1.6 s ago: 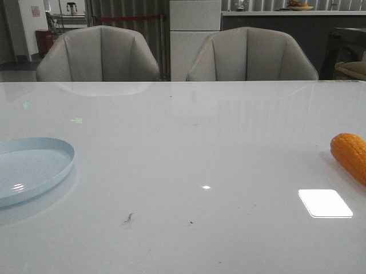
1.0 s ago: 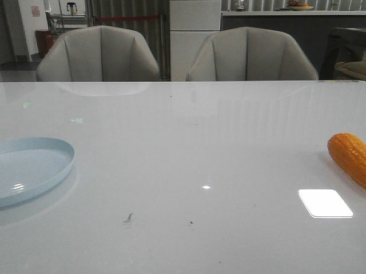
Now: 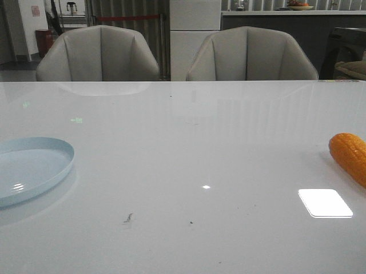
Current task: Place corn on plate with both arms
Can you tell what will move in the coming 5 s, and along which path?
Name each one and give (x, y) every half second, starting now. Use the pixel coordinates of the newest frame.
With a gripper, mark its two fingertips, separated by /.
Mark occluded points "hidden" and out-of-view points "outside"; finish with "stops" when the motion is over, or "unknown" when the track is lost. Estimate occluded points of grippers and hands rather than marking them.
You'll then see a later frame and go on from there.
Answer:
light blue plate: (10, 172) (10, 172) (10, 172) (10, 172) (10, 172) (10, 172) (10, 172) (10, 172) (10, 172) (13, 170) (19, 165)

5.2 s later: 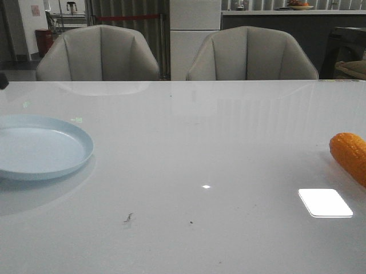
light blue plate: (29, 147) (105, 130) (164, 136) (173, 165) stops
robot's left gripper: outside (51, 83)/(58, 81) (119, 135)/(125, 133) (125, 151)/(135, 149) (117, 123)/(142, 120) (87, 19)/(113, 22) outside outside outside outside outside
robot's right gripper: outside outside outside outside outside outside outside outside outside outside (359, 117)/outside

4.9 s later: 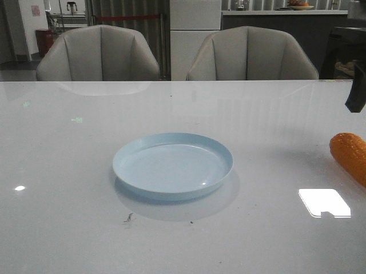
orange corn cob: (361, 160) (361, 160) (361, 160) (361, 159) (346, 140) (268, 74) (170, 109) (172, 152) (172, 159) stops
robot's right gripper: (361, 109)/outside (359, 148)/outside (345, 152)/outside (344, 171)/outside (339, 151)/outside (240, 65)/(264, 70) (146, 116)/(172, 117) (146, 158)/(176, 156) (150, 81)/(179, 80) outside outside

